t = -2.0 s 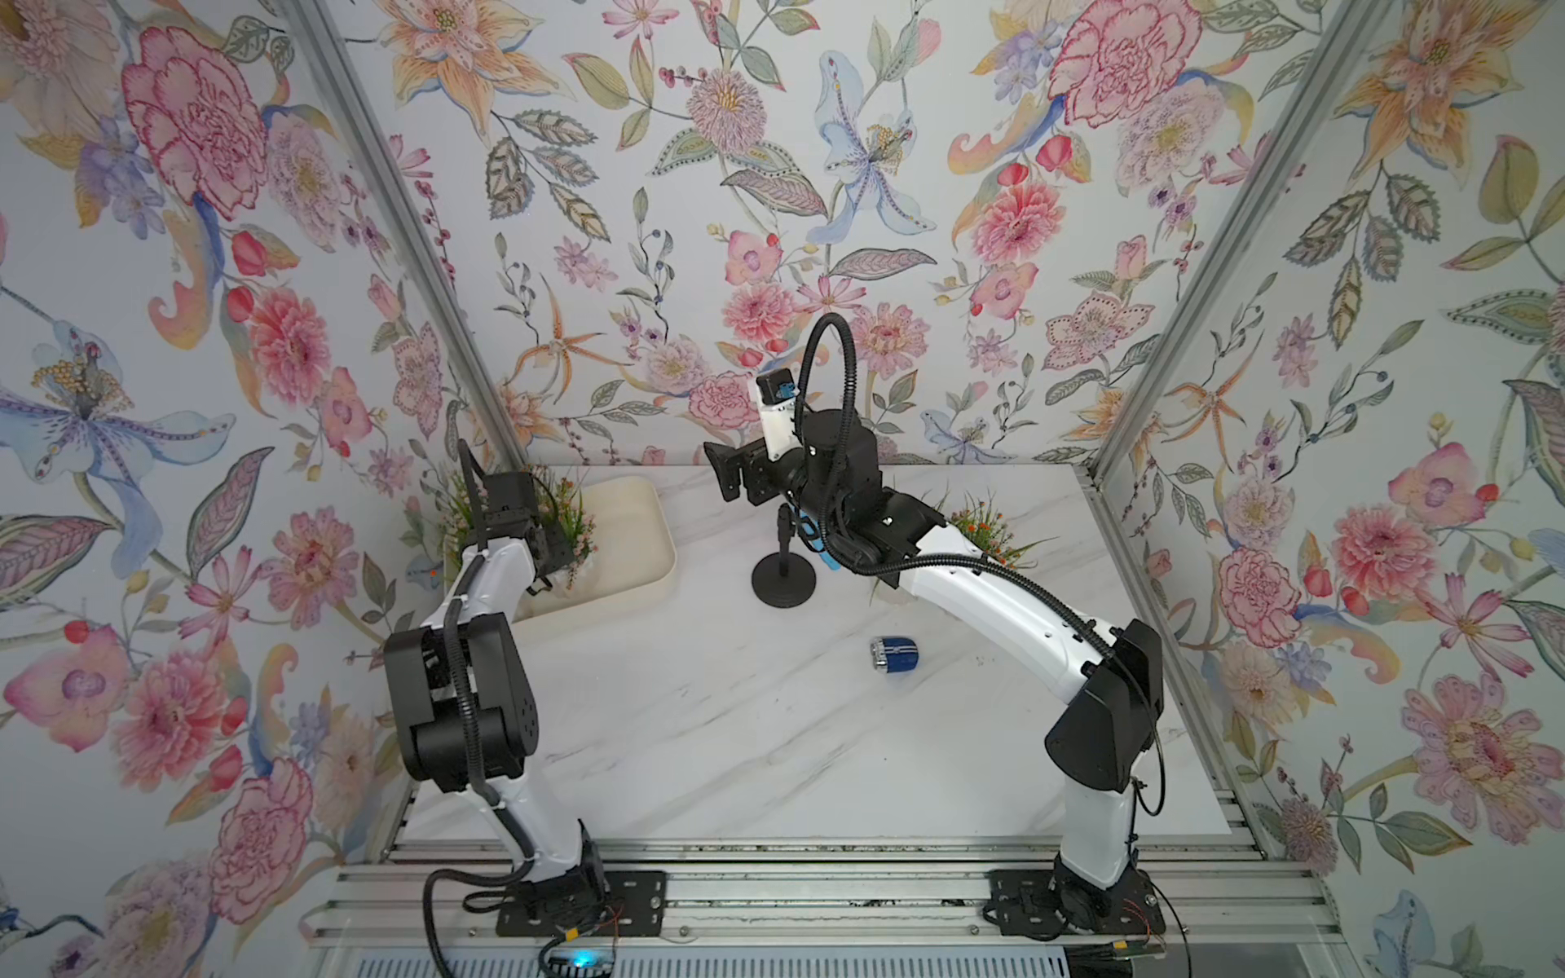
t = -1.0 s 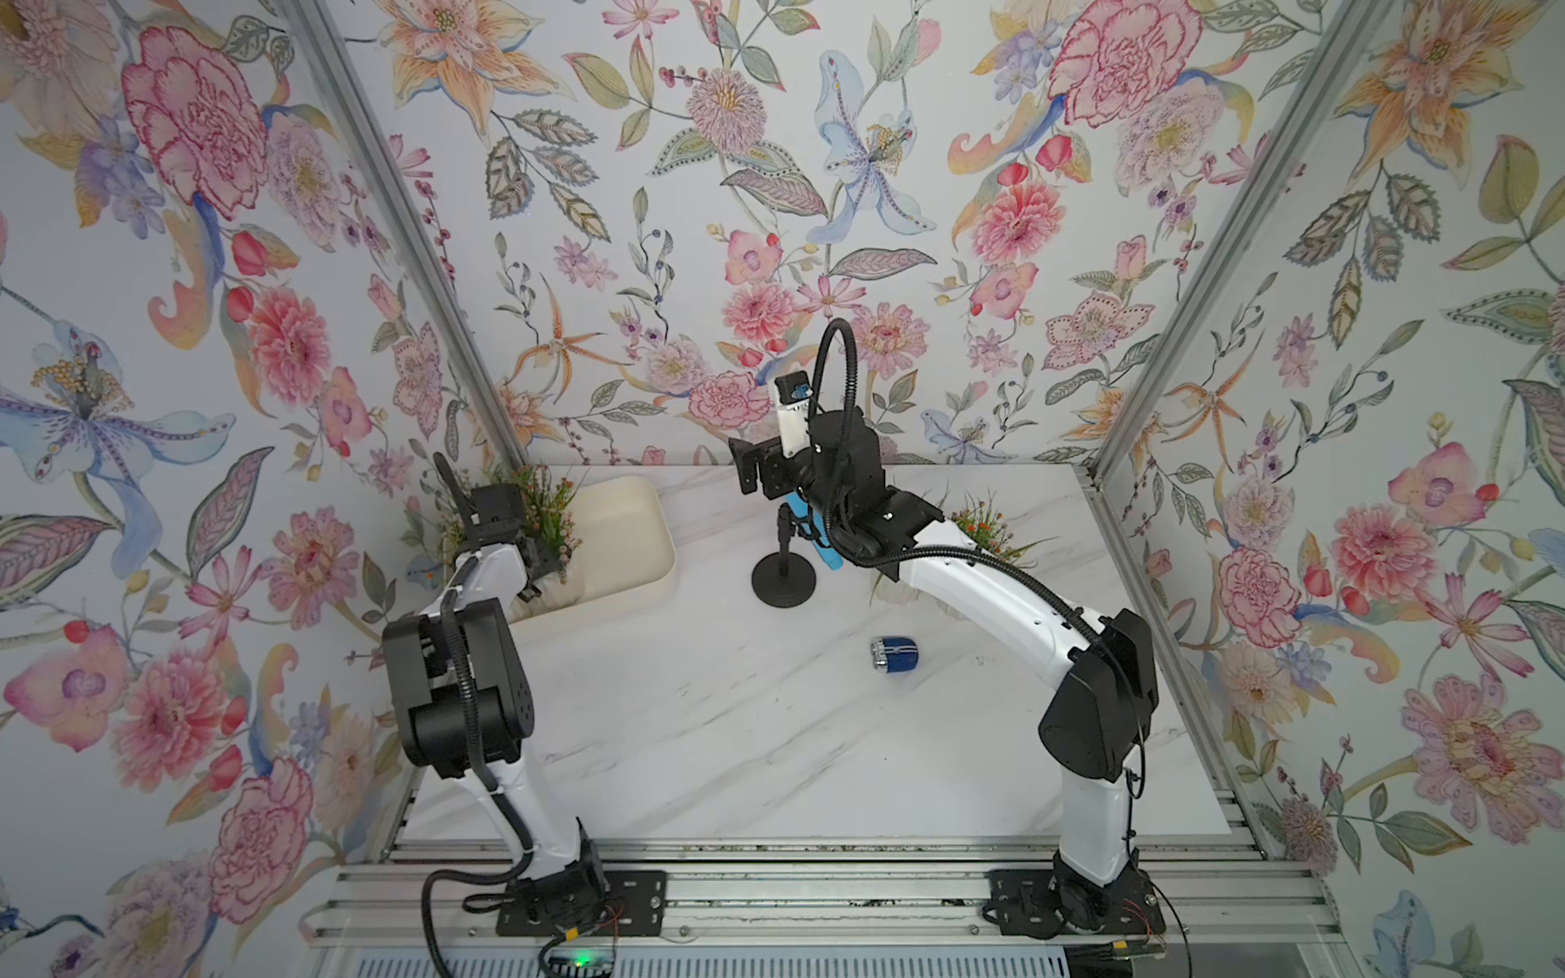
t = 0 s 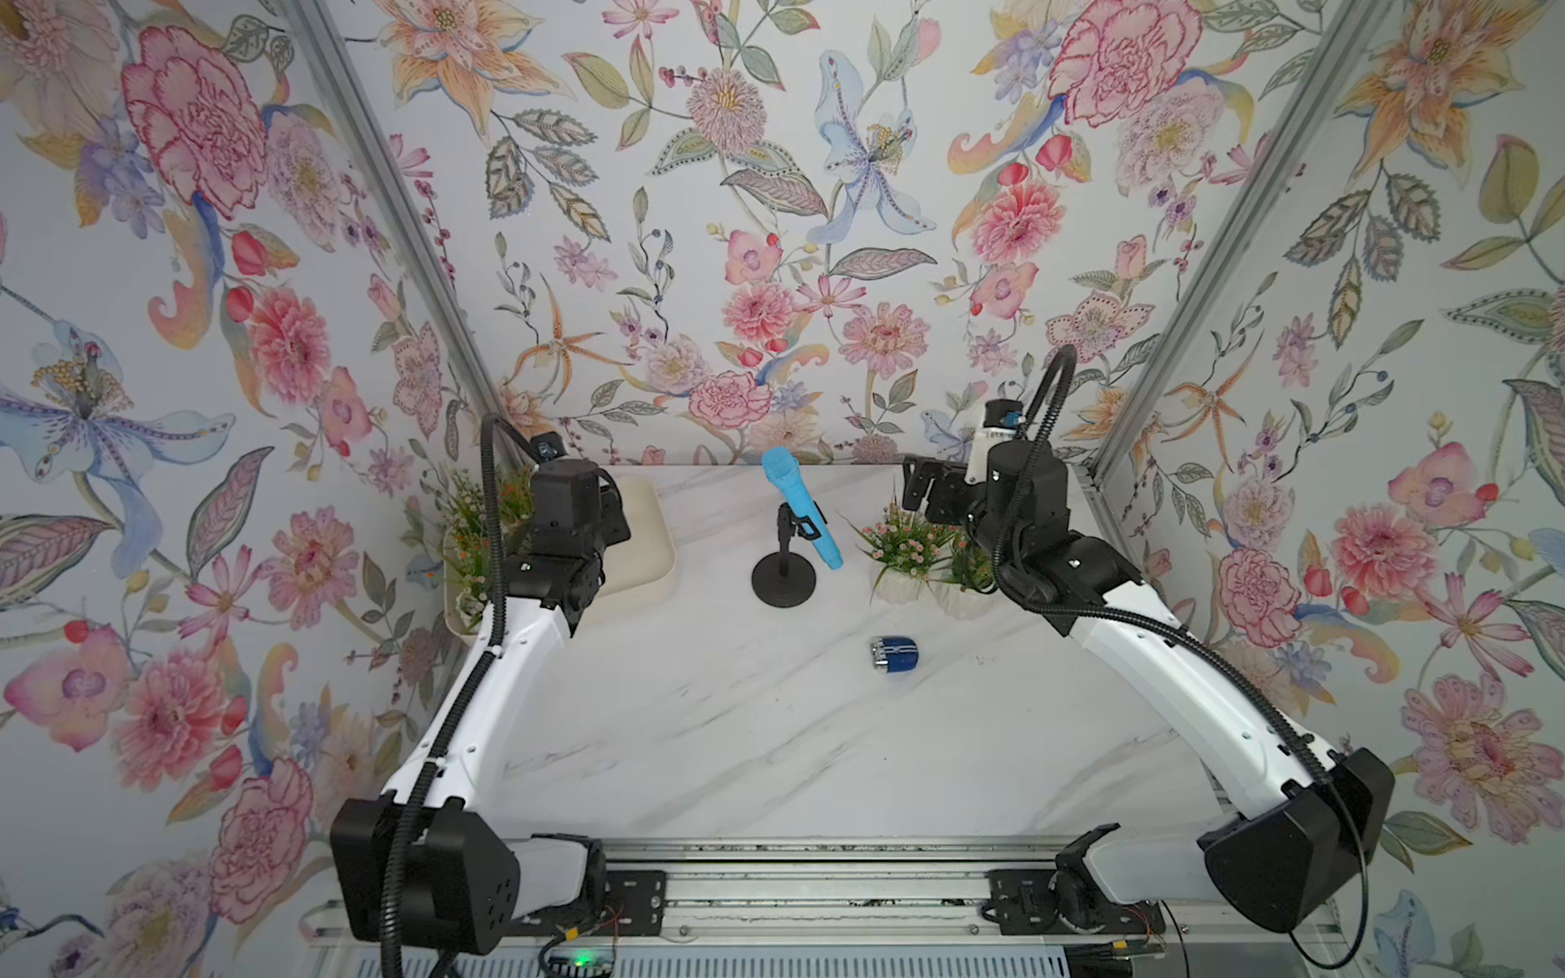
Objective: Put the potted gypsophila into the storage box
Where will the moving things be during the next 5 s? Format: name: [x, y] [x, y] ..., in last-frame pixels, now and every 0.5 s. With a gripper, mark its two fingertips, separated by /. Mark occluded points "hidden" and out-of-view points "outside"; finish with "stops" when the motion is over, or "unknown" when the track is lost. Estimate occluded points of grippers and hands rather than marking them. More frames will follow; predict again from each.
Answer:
potted plant with red-orange flowers: [971, 555] [971, 555] [971, 555] [971, 555] [971, 555] [971, 555] [974, 557] [986, 556] [1007, 573] [954, 584] [843, 574]
robot's left gripper: [569, 508]/[606, 496] [748, 511]/[793, 515] [866, 463]/[915, 480] [869, 438]/[921, 462] [841, 418]/[892, 439] [842, 414]/[892, 435] [839, 415]/[890, 435] [822, 426]/[873, 445] [795, 443]/[852, 459] [761, 518]/[822, 526] [622, 516]/[687, 507]
robot's right gripper: [906, 461]/[973, 469] [1016, 558]/[1070, 594] [1001, 603]/[1046, 642] [985, 583]/[1012, 613] [985, 583]/[1006, 605] [987, 586]/[1001, 601] [986, 586]/[993, 594] [996, 593]/[998, 595] [1034, 592]/[1037, 594] [996, 630]/[1000, 631] [833, 577]/[837, 577]

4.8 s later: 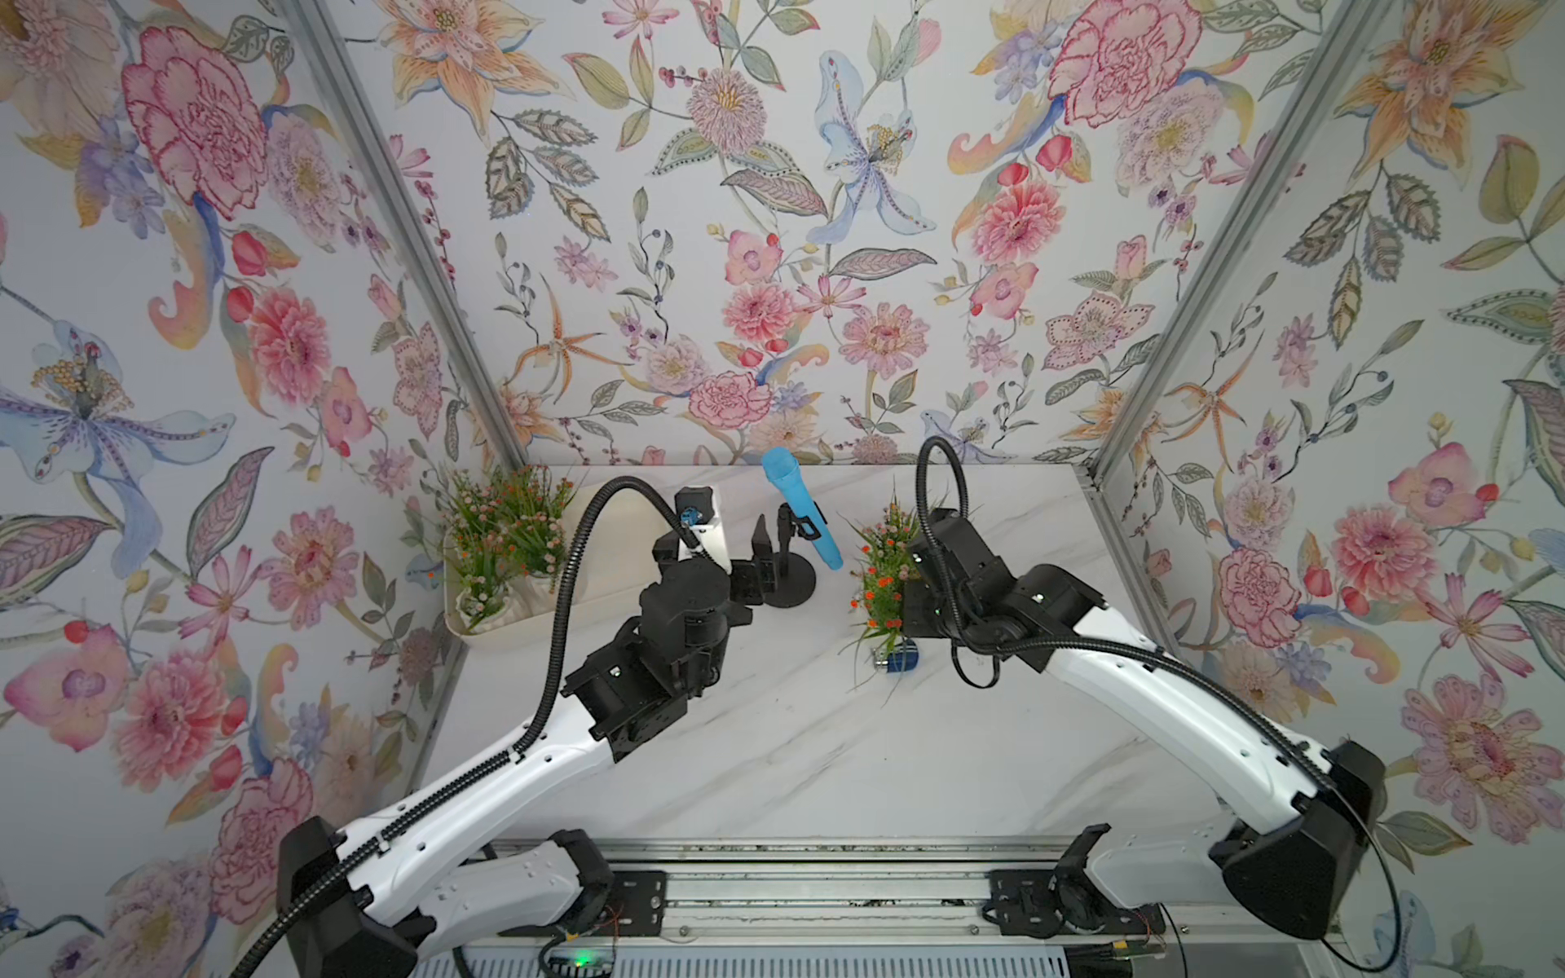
potted plant with red-orange flowers: [890, 584] [773, 557] [655, 531] stops
robot's left gripper: [697, 520]/[762, 520] [556, 529]/[621, 515] [504, 549]/[567, 528] [530, 550]/[589, 537] [598, 577]/[640, 563] [605, 536]/[642, 521] [600, 543]/[636, 529] [582, 537]/[620, 521] [595, 553]/[630, 539] [620, 550]/[653, 539] [631, 539]/[651, 534]
robot's right gripper: [913, 603]/[917, 603] [727, 544]/[731, 543] [676, 528]/[682, 526] stops

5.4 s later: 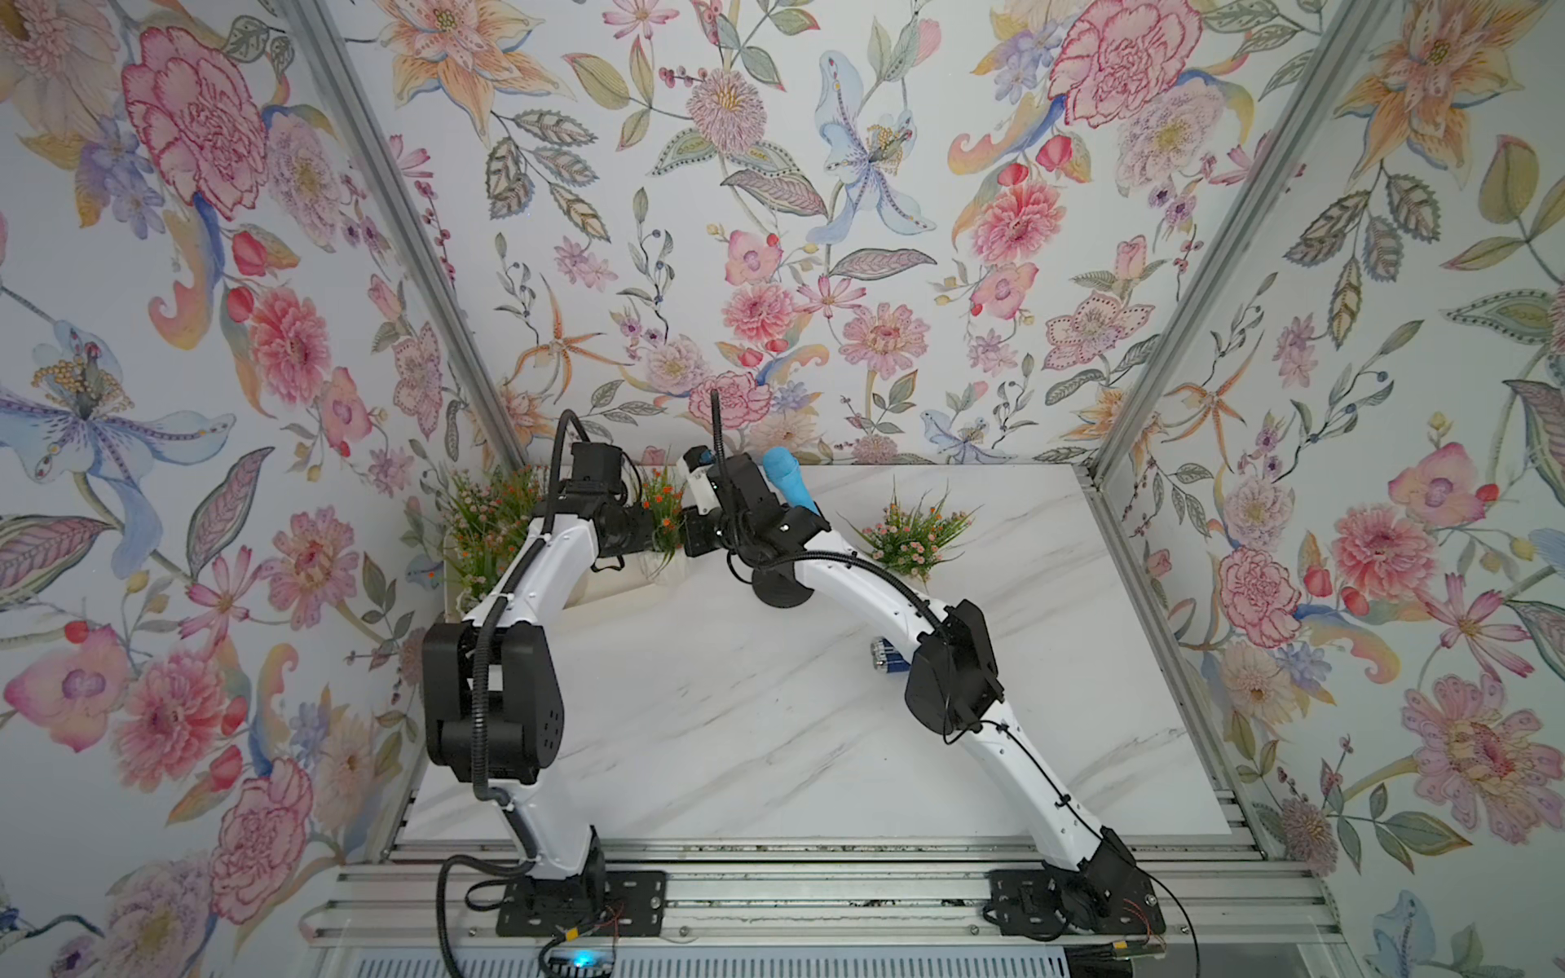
potted plant with red-orange flowers: [658, 521] [632, 507] [610, 496] stops
potted plant with pink flowers: [905, 548] [905, 548] [905, 548] [905, 548] [905, 548] [905, 548] [905, 548] [905, 548] [905, 548] [895, 559] [872, 586]
robot's left gripper: [638, 535]/[646, 534] [619, 516]/[626, 514] [587, 510]/[594, 508] [572, 500]/[579, 498] [561, 503]/[582, 493] [543, 499]/[579, 484] [629, 459]/[681, 458] [772, 439]/[824, 454] [793, 614]/[840, 621] [769, 630]/[816, 626] [721, 636]/[769, 630]
robot's right gripper: [668, 525]/[677, 522] [685, 493]/[710, 486] [678, 437]/[715, 421] [679, 435]/[721, 415] [686, 426]/[735, 402] [729, 421]/[794, 394] [936, 449]/[1003, 468] [999, 515]/[1056, 547] [960, 494]/[1003, 518] [915, 510]/[943, 533] [879, 552]/[906, 577]

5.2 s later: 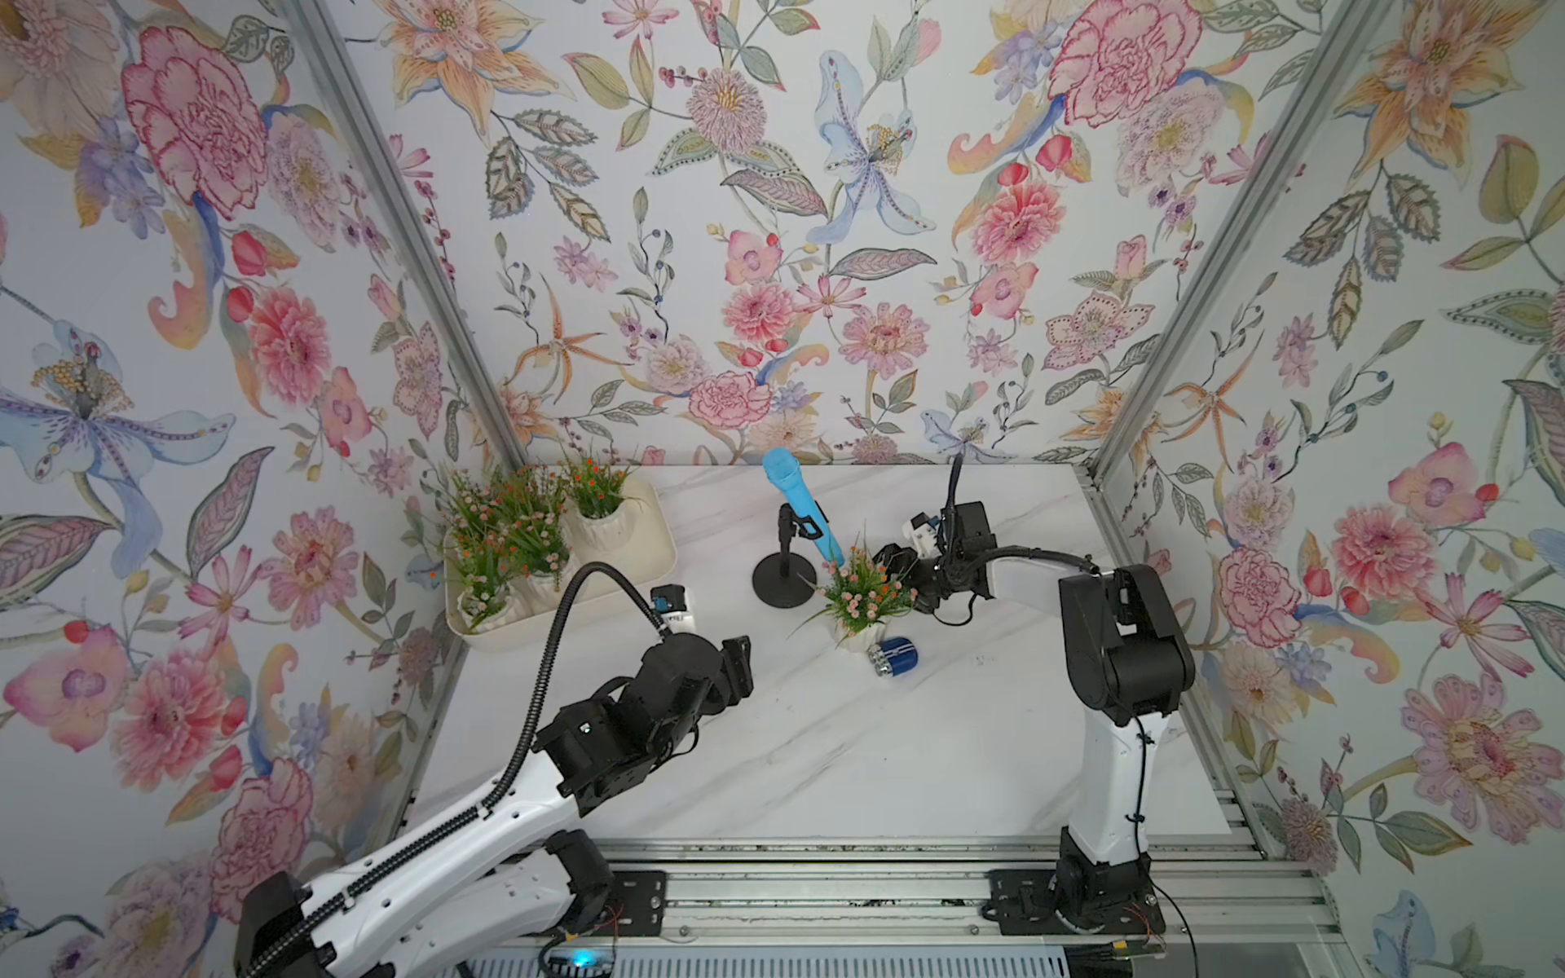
potted plant with pink flowers: [861, 599] [846, 618] [850, 616] [852, 613] [850, 611] [847, 611] [829, 604] [763, 576] [697, 548] [641, 527] [617, 530]
robot's left gripper: [701, 650]/[749, 643] [716, 685]/[765, 680] [772, 647]/[819, 646] [781, 633]/[823, 630] [787, 618]/[822, 618] [800, 615]/[821, 616] [810, 613]/[816, 614] [759, 606]/[765, 606] [667, 554]/[673, 552] [602, 535]/[608, 531] [585, 565]/[589, 561]
robot's right gripper: [857, 576]/[886, 597] [836, 592]/[871, 609] [895, 542]/[936, 564] [926, 525]/[976, 541] [928, 537]/[982, 552] [929, 537]/[985, 548] [931, 539]/[988, 551] [923, 504]/[980, 515] [907, 456]/[959, 464] [933, 478]/[987, 490] [909, 472]/[965, 484]

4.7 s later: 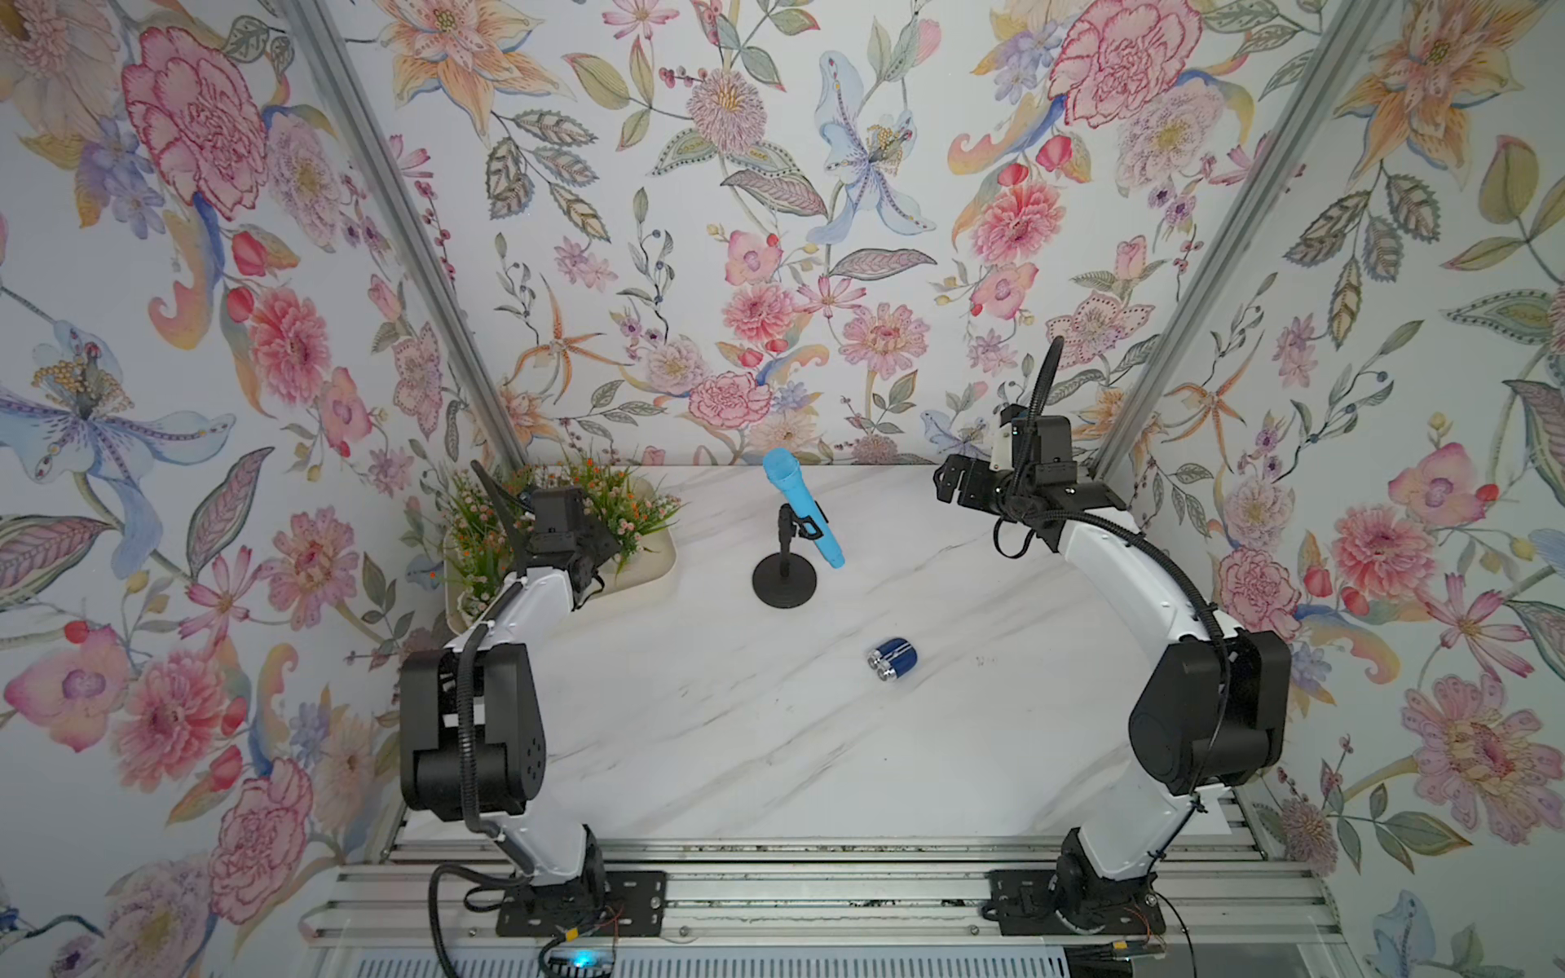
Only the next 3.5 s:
robot's left gripper: [591, 542]/[596, 538] [584, 568]/[590, 562] [554, 550]/[584, 532] [538, 544]/[604, 536] [534, 603]/[600, 592] [551, 623]/[616, 618] [549, 612]/[614, 606] [542, 616]/[607, 606]
robot's right gripper: [935, 476]/[990, 489] [903, 469]/[959, 481] [896, 472]/[955, 482] [958, 516]/[1029, 529] [1004, 549]/[1078, 571] [1016, 559]/[1092, 578] [1034, 607]/[1106, 626] [1025, 618]/[1091, 633]

